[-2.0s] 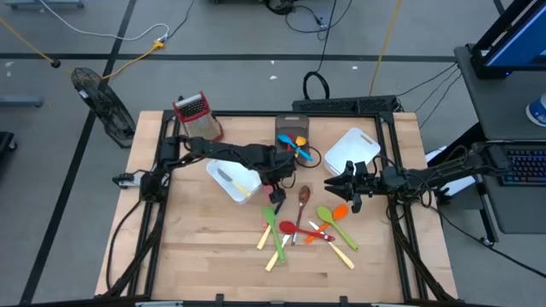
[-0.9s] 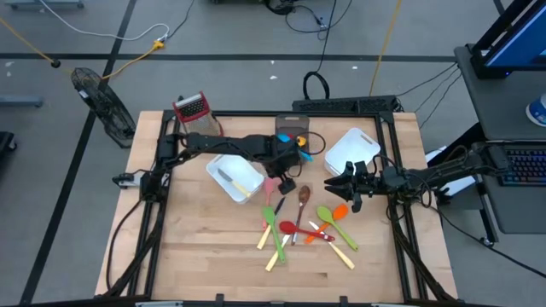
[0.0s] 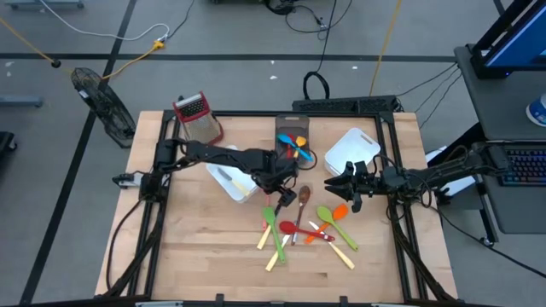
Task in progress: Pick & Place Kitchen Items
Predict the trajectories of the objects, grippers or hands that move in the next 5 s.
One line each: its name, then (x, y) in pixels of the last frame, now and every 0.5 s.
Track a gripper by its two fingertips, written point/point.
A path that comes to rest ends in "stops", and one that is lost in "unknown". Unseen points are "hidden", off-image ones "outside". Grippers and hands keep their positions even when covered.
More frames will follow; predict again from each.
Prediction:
robot's left gripper: (272, 190)/(286, 202) (268, 179)/(282, 192) (267, 179)/(284, 189) (270, 178)/(288, 186) (273, 182)/(291, 190) (270, 184)/(288, 191) (279, 184)/(297, 191) (264, 186)/(282, 194) (263, 190)/(282, 197) stops

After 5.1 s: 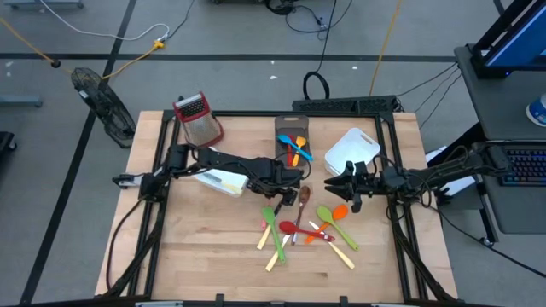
pink spoon: (270, 202) (271, 202) (272, 203) (273, 204) (271, 205) (270, 205) (267, 203) (270, 188) (298, 150) (297, 144) (297, 145)
robot's left gripper: (265, 192)/(283, 200) (271, 195)/(290, 202) (277, 191)/(293, 201) (275, 183)/(292, 193) (276, 183)/(287, 190) (275, 190)/(279, 193) (276, 189)/(276, 189) (281, 175)/(281, 175) (302, 129)/(302, 129) (298, 135)/(299, 135) (295, 134)/(295, 133)

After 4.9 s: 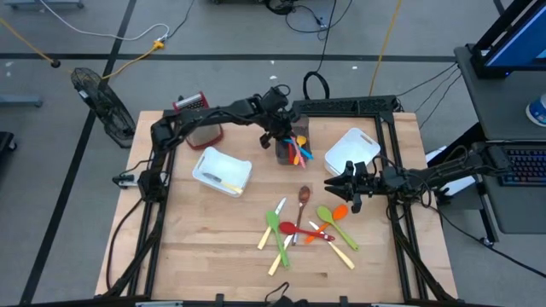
robot's left gripper: (294, 135)/(294, 135) (295, 128)/(296, 127) (291, 133)/(293, 130) (288, 132)/(294, 128) (296, 134)/(302, 133) (296, 193)/(303, 194) (281, 215)/(290, 214) (281, 224)/(290, 221) (281, 244)/(289, 241) stops

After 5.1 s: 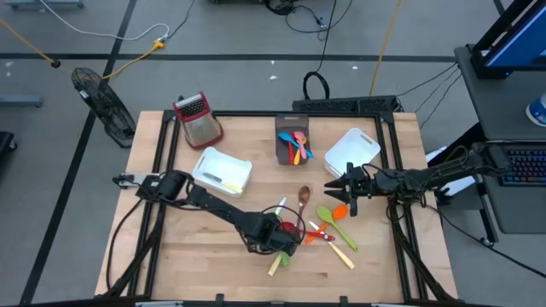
green spoon: (277, 237) (277, 237) (276, 239) (276, 238) (279, 233) (290, 215) (314, 186) (317, 174) (310, 158) (299, 145) (295, 141)
robot's left gripper: (278, 245)/(287, 244) (275, 246)/(282, 244) (277, 243)/(278, 243) (278, 239)/(278, 239) (284, 241)/(284, 241) (297, 223)/(297, 222) (325, 191)/(325, 191) (326, 180)/(327, 180) (318, 163)/(318, 163) (303, 148)/(304, 148) (297, 151)/(297, 151)
robot's right gripper: (324, 192)/(324, 186) (324, 192)/(324, 186) (324, 192)/(324, 187) (324, 192)/(324, 187) (324, 192)/(324, 187) (326, 202)/(325, 197) (327, 206)/(326, 201) (327, 205)/(326, 200) (325, 198)/(324, 194) stops

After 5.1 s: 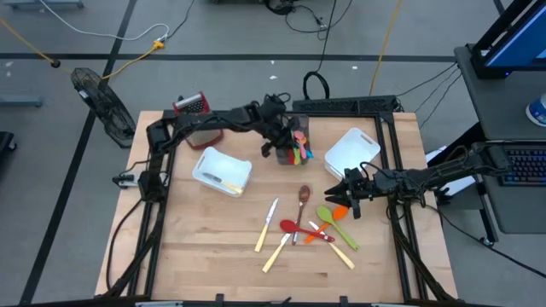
robot's left gripper: (297, 148)/(298, 148) (296, 144)/(297, 143) (298, 143)/(299, 143) (298, 143)/(299, 142) (295, 144)/(300, 140) (297, 140)/(304, 132) (304, 149)/(309, 145) (304, 166)/(310, 169) (290, 183)/(297, 189) (270, 182)/(276, 189) (250, 196)/(252, 203)
robot's right gripper: (325, 198)/(324, 194) (325, 198)/(324, 194) (325, 198)/(324, 194) (325, 199)/(324, 194) (325, 199)/(325, 194) (325, 200)/(325, 195) (325, 199)/(325, 194) (325, 199)/(324, 194) (329, 210)/(327, 205) (327, 205)/(325, 199) (323, 191)/(323, 186)

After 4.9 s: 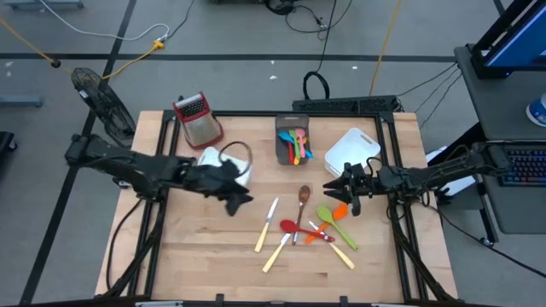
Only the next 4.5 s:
robot's left gripper: (251, 192)/(255, 199) (248, 209)/(249, 217) (255, 218)/(258, 225) (266, 225)/(273, 229) (263, 234)/(272, 237) (259, 233)/(268, 235) (254, 236)/(263, 240) (256, 239)/(264, 241) (260, 241)/(262, 241) (263, 236)/(265, 236)

